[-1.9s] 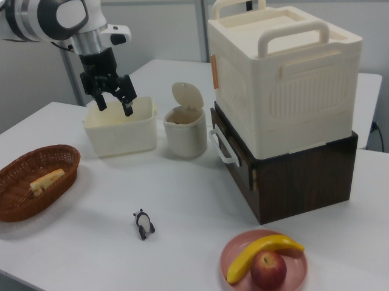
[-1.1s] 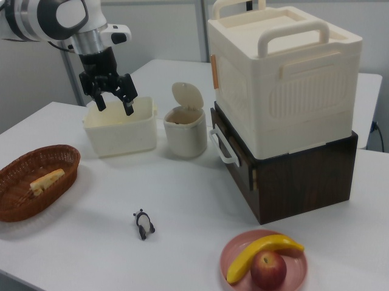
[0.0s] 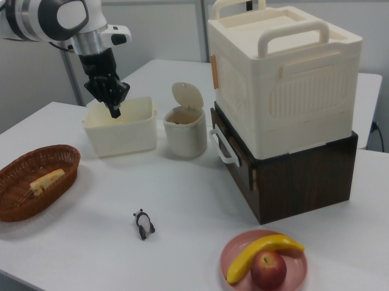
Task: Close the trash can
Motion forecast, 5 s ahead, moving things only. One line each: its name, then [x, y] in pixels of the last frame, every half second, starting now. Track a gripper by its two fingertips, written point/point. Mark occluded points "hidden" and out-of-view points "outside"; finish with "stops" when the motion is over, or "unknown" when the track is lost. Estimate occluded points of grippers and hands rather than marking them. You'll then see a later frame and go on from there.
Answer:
black robot gripper: [114, 117]/[117, 116] [131, 100]/[134, 99] [148, 82]/[150, 82] [163, 70]/[166, 69] [173, 77]/[175, 75] [178, 78]/[180, 77] [181, 77]/[183, 76] [183, 77]/[186, 75] [185, 79]/[187, 78] [185, 83]/[188, 82] [186, 88]/[188, 86]

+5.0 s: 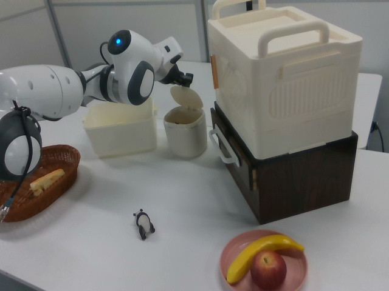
cream trash can lid: [187, 98] [186, 99] [185, 101] [185, 103] [185, 107] [184, 111] [184, 114] stops
black robot gripper: [186, 87]/[188, 86] [185, 91]/[187, 90] [183, 94]/[186, 93] [182, 98]/[184, 97] [181, 105]/[183, 104] [180, 112]/[182, 111] [179, 118]/[181, 117] [179, 121]/[182, 120] [179, 118]/[181, 116] [151, 116]/[162, 117] [120, 115]/[140, 118]

